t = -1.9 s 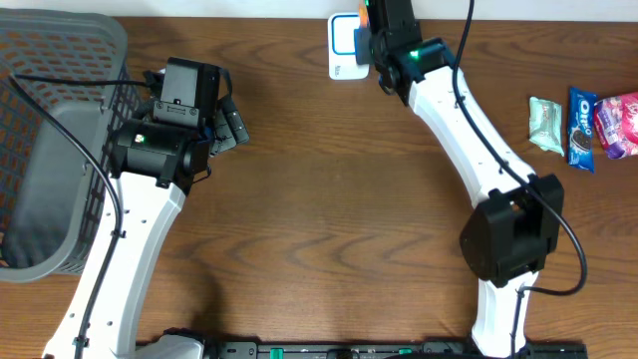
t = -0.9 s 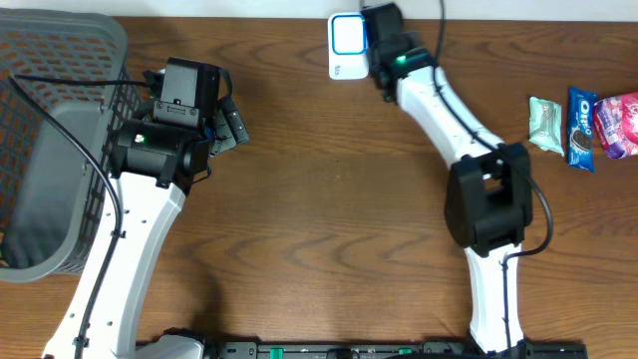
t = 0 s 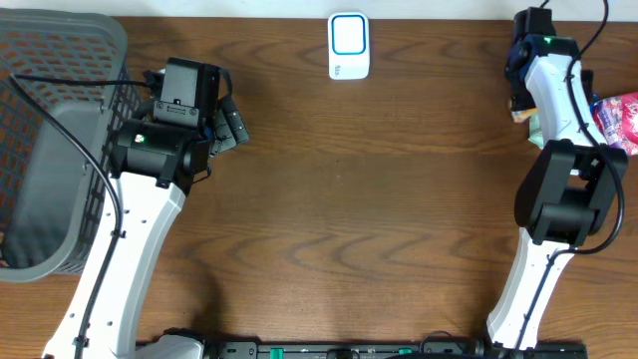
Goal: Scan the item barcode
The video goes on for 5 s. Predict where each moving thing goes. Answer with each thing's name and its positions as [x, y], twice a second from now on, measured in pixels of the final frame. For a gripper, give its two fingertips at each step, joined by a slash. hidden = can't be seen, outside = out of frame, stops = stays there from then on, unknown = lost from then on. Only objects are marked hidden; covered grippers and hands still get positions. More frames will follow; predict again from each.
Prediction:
small orange packet: [526, 108] [518, 109] [513, 109] hidden hidden [513, 109] stops
robot's right gripper: [540, 102]/[591, 99] [502, 104]/[551, 109] [470, 104]/[517, 114] [455, 123]/[517, 127] [433, 222]/[496, 207] [443, 241]/[506, 225] [437, 239]/[499, 226] [442, 233]/[498, 222] [435, 220]/[488, 208] [433, 212]/[486, 197] [443, 208]/[497, 200]

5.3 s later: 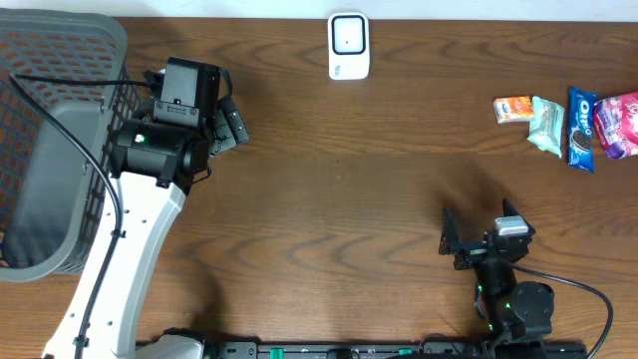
robot's left gripper: [173, 141]/[226, 120] [173, 141]/[225, 120] [173, 141]/[225, 120] [173, 141]/[226, 120] [170, 141]/[223, 120] [126, 156]/[186, 128] [129, 187]/[187, 160] [145, 270]/[198, 248] [141, 280]/[194, 257] [128, 289]/[179, 259] [126, 273]/[175, 243]

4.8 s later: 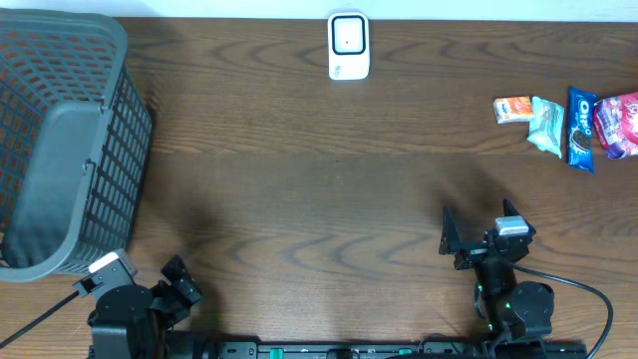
robot's left gripper: [126, 290]/[177, 259] [141, 233]/[193, 217] [148, 203]/[200, 199] [150, 195]/[200, 191] [166, 203]/[216, 202] stops

